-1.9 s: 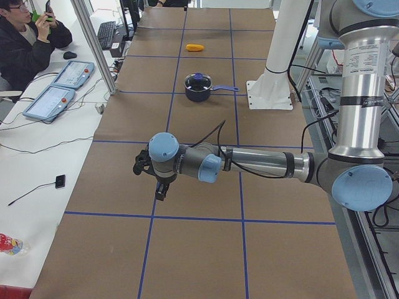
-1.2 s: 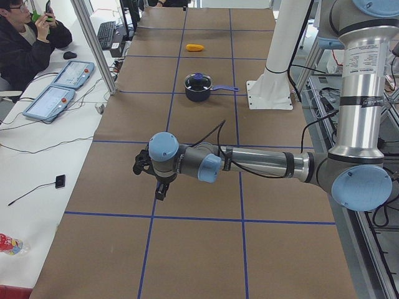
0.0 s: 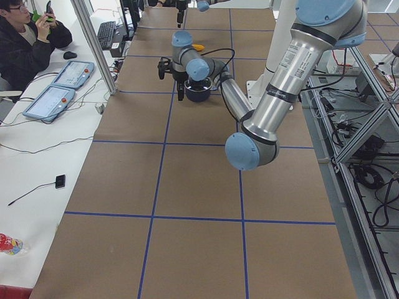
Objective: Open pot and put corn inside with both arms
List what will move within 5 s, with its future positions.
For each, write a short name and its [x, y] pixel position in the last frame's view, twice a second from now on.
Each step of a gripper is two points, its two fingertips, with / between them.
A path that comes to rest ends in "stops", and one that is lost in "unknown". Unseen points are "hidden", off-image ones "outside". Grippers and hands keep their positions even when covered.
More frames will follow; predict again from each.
robot's left gripper: [179, 102]/[179, 89] [192, 84]/[190, 73] [193, 77]/[192, 67] [197, 77]/[195, 68] [199, 81]/[197, 72] [200, 83]/[198, 73] [200, 83]/[198, 73] [200, 82]/[198, 73] [200, 82]/[198, 74] [200, 82]/[199, 75] [200, 79]/[199, 72]
robot's right gripper: [180, 28]/[182, 24] [181, 39]/[183, 34] [185, 42]/[187, 37] [190, 47]/[192, 41] [192, 49]/[193, 43] [192, 49]/[194, 43] [193, 52]/[195, 46] [194, 52]/[195, 47] stops

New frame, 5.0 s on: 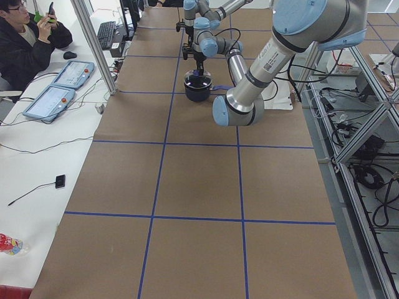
glass lid with blue knob: [198, 78] [192, 87] [187, 96] [184, 110] [182, 128] [180, 147] [184, 162] [189, 172] stops
yellow corn cob: hidden hidden [188, 43] [190, 46] [192, 52] [195, 57] [197, 61] [198, 63] [197, 65] [197, 66] [197, 73]
robot's left gripper: [200, 79]/[199, 72] [197, 79]/[196, 72] [189, 92]/[190, 84] [182, 112]/[185, 104] [178, 131]/[182, 123] [179, 154]/[184, 145] [184, 169]/[189, 159] [189, 174]/[194, 164] [188, 175]/[194, 164] [188, 174]/[195, 159] [187, 164]/[193, 149]
robot's right gripper: [192, 51]/[193, 49] [188, 48]/[189, 46] [186, 45]/[188, 42] [188, 51]/[190, 49] [189, 56]/[192, 54] [193, 62]/[195, 60] [196, 66]/[198, 63] [196, 66]/[198, 63] [196, 66]/[198, 63] [195, 69]/[197, 66] [196, 75]/[198, 72]

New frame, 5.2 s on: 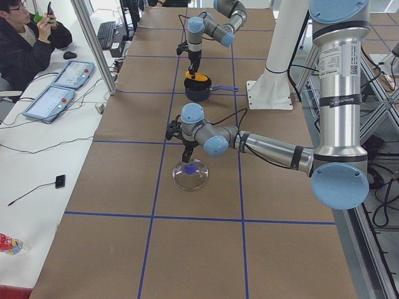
yellow corn cob: [196, 77] [196, 82] [196, 88] stops
robot's left gripper: [187, 161]/[194, 145] [188, 159]/[194, 143] [187, 158]/[194, 143] [182, 160]/[189, 144] [171, 161]/[180, 145] [161, 175]/[172, 158] [152, 188]/[164, 170] [153, 195]/[164, 175] [155, 198]/[166, 178] [156, 200]/[166, 181] [157, 208]/[166, 187]
robot's right gripper: [194, 79]/[196, 76] [193, 83]/[195, 80] [190, 82]/[194, 75] [176, 58]/[179, 52] [173, 31]/[174, 25] [178, 18]/[177, 13] [178, 14]/[177, 9] [178, 10]/[178, 5] stops

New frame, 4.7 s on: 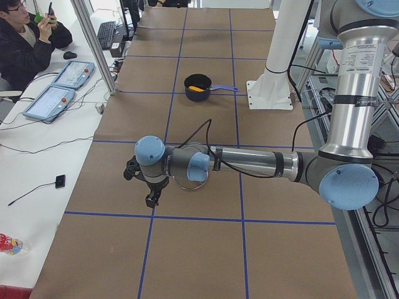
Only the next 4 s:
robot's left gripper: [156, 203]/[166, 183] [160, 210]/[169, 190] [172, 217]/[179, 196] [170, 215]/[178, 194] [168, 214]/[175, 193] [160, 212]/[168, 191] [162, 211]/[169, 189] [163, 213]/[170, 192] [163, 216]/[169, 194]
robot's right gripper: [180, 9]/[180, 4] [180, 9]/[180, 4] [181, 9]/[181, 4] [188, 8]/[188, 3] [191, 8]/[191, 3] stops

